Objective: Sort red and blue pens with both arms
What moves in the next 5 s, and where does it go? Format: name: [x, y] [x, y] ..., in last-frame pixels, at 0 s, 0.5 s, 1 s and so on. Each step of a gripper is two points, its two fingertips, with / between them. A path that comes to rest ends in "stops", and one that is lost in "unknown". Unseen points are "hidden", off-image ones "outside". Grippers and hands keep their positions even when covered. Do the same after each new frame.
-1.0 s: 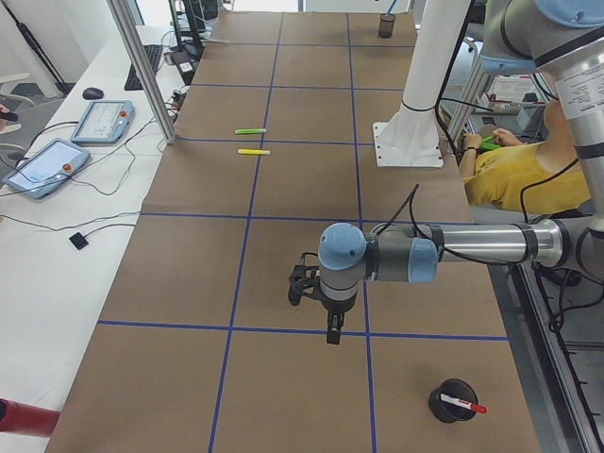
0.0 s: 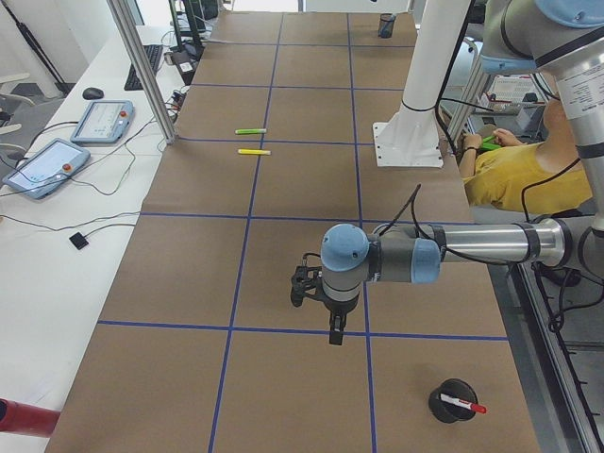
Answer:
robot's left gripper: [336, 338]/[340, 305] [338, 340]/[342, 306] [338, 342]/[341, 308] [333, 341]/[337, 307] [325, 337]/[330, 303] [305, 331]/[308, 298] [296, 326]/[300, 292] [289, 321]/[294, 288] [286, 312]/[292, 279] [288, 305]/[294, 272] [289, 305]/[295, 272]
robot's right gripper: outside [380, 5]/[370, 0] [345, 11]/[335, 5] [318, 13]/[311, 6] [292, 10]/[290, 1] [290, 7]/outside [299, 5]/outside stops

